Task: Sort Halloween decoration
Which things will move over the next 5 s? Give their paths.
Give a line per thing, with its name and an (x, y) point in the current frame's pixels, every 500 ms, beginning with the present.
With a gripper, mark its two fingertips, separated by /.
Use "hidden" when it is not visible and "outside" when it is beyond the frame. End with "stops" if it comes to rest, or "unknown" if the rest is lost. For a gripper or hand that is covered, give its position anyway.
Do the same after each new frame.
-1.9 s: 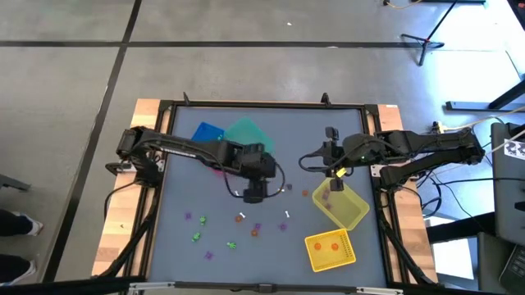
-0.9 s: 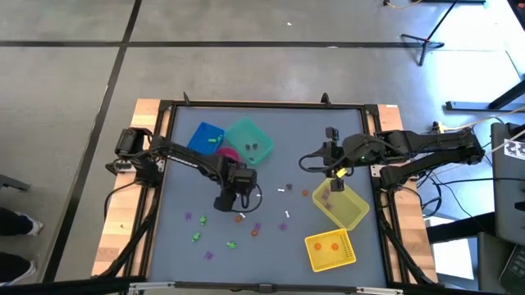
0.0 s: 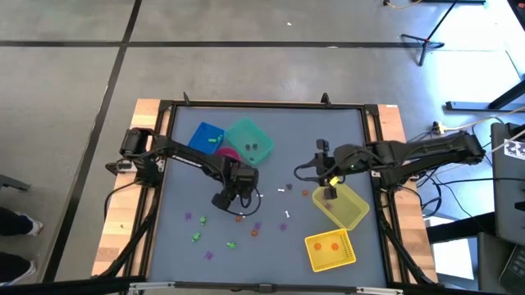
robot's left gripper: (241, 189)/(236, 196) (241, 188)/(237, 195) (241, 190)/(236, 197) (241, 190)/(236, 197) (238, 191)/(234, 196) (236, 192)/(235, 195) (236, 193)/(235, 194) (236, 195)/(236, 195) (248, 189)/(248, 189) (232, 167)/(232, 167) (224, 159)/(224, 159)

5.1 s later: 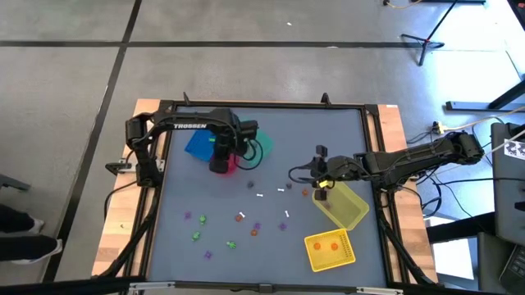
robot's left gripper: (222, 161)/(222, 161) (228, 157)/(227, 162) (224, 163)/(224, 169) (216, 182)/(217, 188) (208, 194)/(211, 200) (189, 190)/(193, 196) (194, 191)/(199, 194) (206, 202)/(210, 205) (199, 218)/(204, 221) stops

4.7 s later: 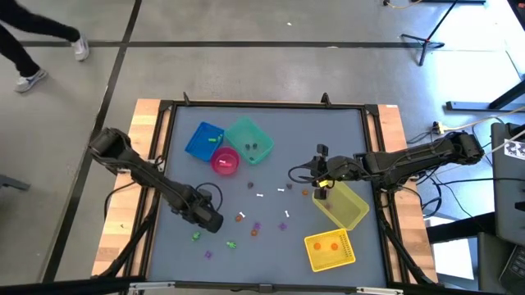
robot's left gripper: (199, 221)/(205, 224) (200, 222)/(205, 225) (203, 224)/(204, 224) (211, 226)/(212, 226) (232, 192)/(233, 192) (207, 140)/(208, 141) (200, 141)/(203, 143) (205, 138)/(210, 142) (209, 136)/(214, 141) stops
robot's right gripper: (299, 176)/(299, 167) (299, 176)/(299, 167) (299, 176)/(299, 167) (299, 176)/(299, 167) (299, 176)/(299, 167) (299, 176)/(299, 167) (299, 176)/(299, 167) (294, 176)/(295, 167) (290, 180)/(290, 171) (288, 186)/(288, 178) (289, 191)/(290, 183)

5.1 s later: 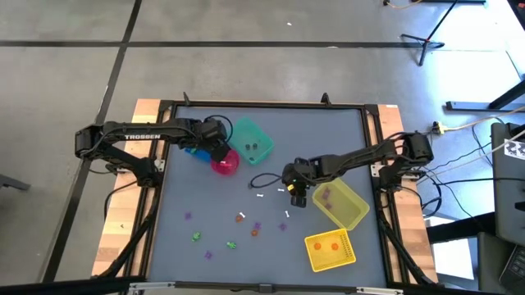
robot's left gripper: (211, 138)/(216, 143) (212, 138)/(217, 142) (213, 138)/(218, 142) (213, 138)/(218, 142) (213, 138)/(218, 142) (213, 138)/(218, 142) (213, 138)/(218, 142) (213, 138)/(218, 142) (232, 140)/(237, 145) (244, 167)/(245, 174) (244, 192)/(244, 200)
robot's right gripper: (289, 191)/(290, 183) (288, 191)/(289, 183) (288, 190)/(289, 184) (288, 190)/(288, 185) (264, 171)/(264, 166) (259, 149)/(259, 144) (259, 147)/(259, 140) (258, 149)/(259, 135) (261, 152)/(262, 138) (269, 152)/(269, 138) (269, 155)/(269, 141)

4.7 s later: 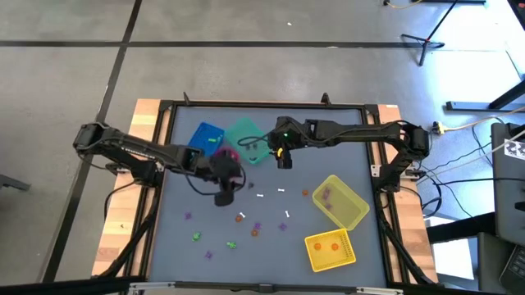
robot's left gripper: (243, 179)/(244, 186) (247, 199)/(245, 207) (244, 208)/(241, 215) (244, 213)/(241, 220) (242, 214)/(240, 219) (241, 216)/(241, 217) (241, 217)/(241, 217) (245, 217)/(245, 217) (242, 198)/(242, 198) (230, 165)/(230, 165) (228, 153)/(228, 154)

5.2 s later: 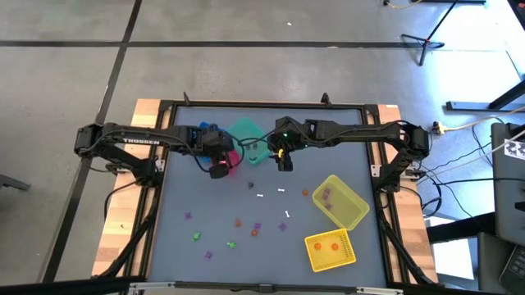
robot's left gripper: (227, 151)/(228, 154) (227, 150)/(229, 155) (228, 150)/(230, 155) (229, 150)/(230, 155) (229, 150)/(231, 155) (230, 150)/(231, 155) (230, 150)/(231, 155) (230, 150)/(231, 155) (230, 150)/(231, 155) (229, 148)/(231, 152) (218, 144)/(219, 149)
robot's right gripper: (269, 157)/(269, 143) (268, 158)/(268, 145) (281, 174)/(280, 161) (283, 186)/(282, 173) (281, 191)/(280, 178) (281, 193)/(280, 180) (282, 192)/(281, 186) (282, 191)/(282, 189) (281, 190)/(281, 189) (267, 187)/(267, 187) (240, 177)/(240, 176)

